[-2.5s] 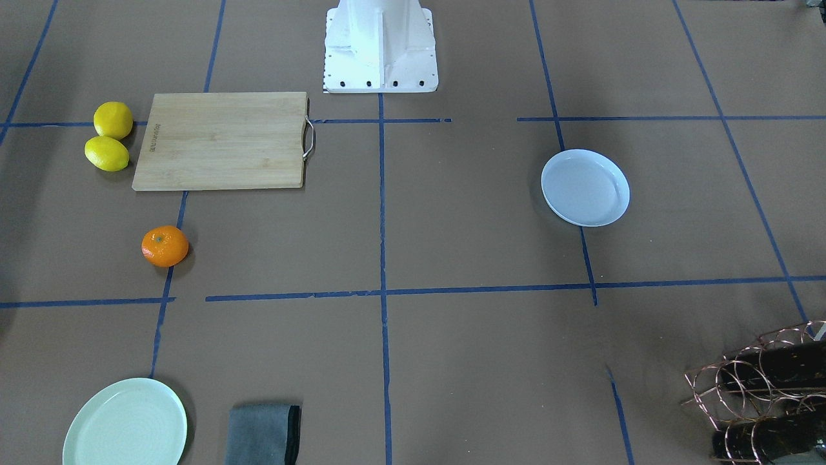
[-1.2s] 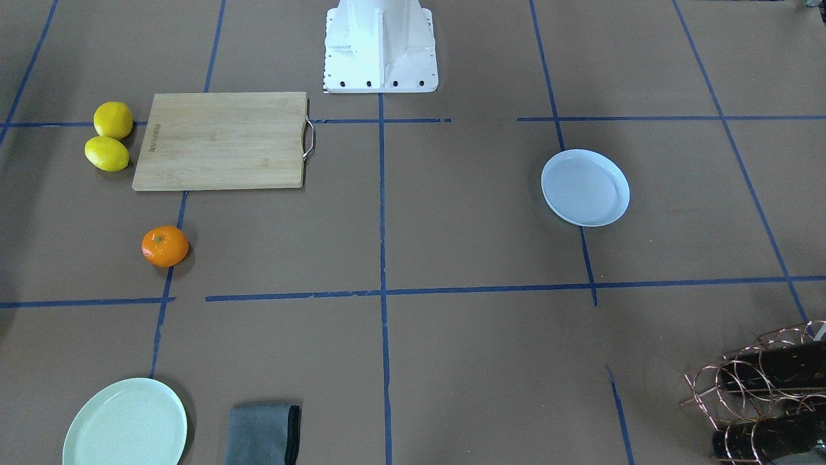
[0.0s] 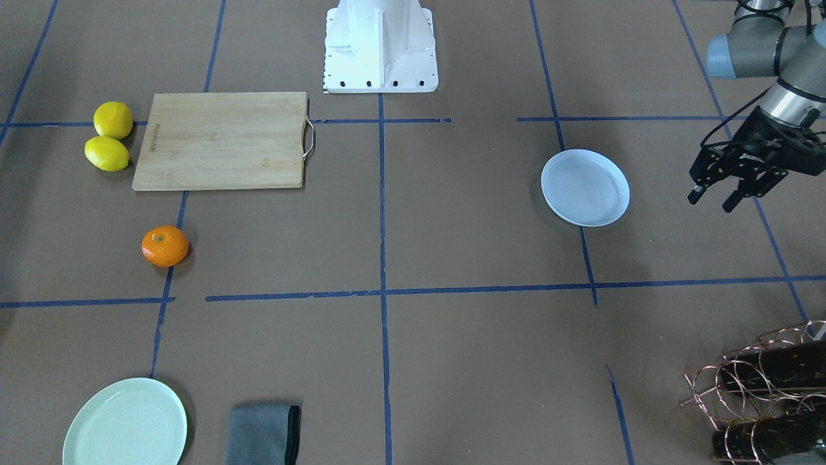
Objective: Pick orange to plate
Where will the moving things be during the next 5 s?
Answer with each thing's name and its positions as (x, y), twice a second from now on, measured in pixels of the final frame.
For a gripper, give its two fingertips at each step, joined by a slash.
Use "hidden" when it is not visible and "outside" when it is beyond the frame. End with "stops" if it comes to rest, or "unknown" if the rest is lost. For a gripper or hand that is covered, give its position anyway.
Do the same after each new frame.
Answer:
pale blue plate: (585, 187) (585, 187) (585, 187) (585, 187) (570, 193) (555, 198) (498, 215) (429, 235) (382, 249) stops
robot's left gripper: (732, 210)/(691, 199) (654, 206)/(628, 202) (639, 204)/(615, 201) (629, 204)/(613, 201) (620, 203)/(613, 202) (604, 202)/(603, 202) (542, 221)/(541, 221) (455, 245)/(454, 245) (427, 247)/(426, 246) (432, 246)/(420, 245) (491, 233)/(446, 221)

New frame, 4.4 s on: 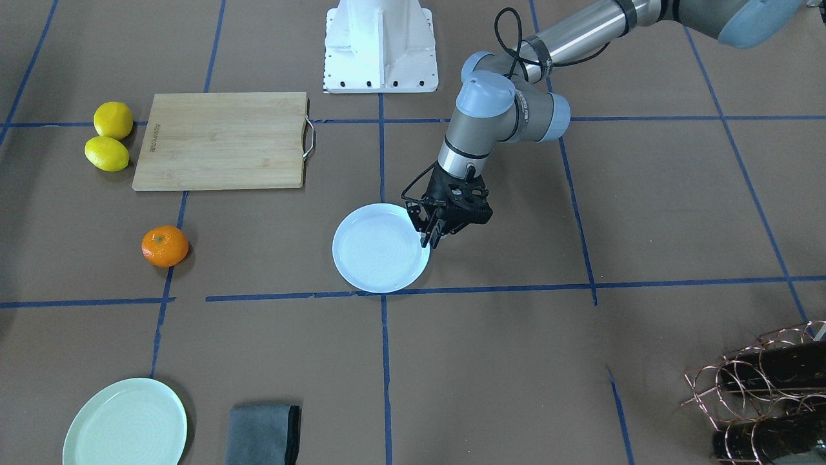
orange: (165, 245) (165, 245) (165, 245) (165, 245) (165, 245) (165, 245) (165, 245) (165, 245) (165, 246) (171, 248) (220, 252)
robot's left gripper: (428, 246)/(424, 246) (469, 238)/(427, 229) (612, 214)/(562, 198) (801, 199)/(745, 191) outside outside stops
robot's right gripper: outside outside outside outside (40, 221)/outside (120, 230)/(65, 243) (186, 228)/(136, 236) (193, 232)/(144, 240) (191, 239)/(142, 246) (195, 243)/(148, 250) (223, 248)/(182, 254)

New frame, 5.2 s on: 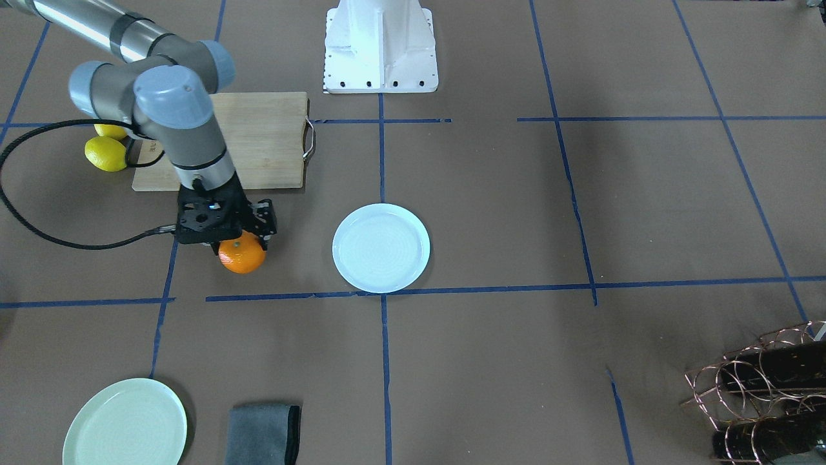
orange: (241, 253) (293, 250) (344, 248) (381, 245) stops
robot's right gripper: (266, 250)/(224, 254) (377, 254)/(336, 253) (397, 249)/(359, 245) (407, 246)/(360, 241) (389, 260)/(337, 258) (182, 284)/(117, 298) outside outside outside outside outside

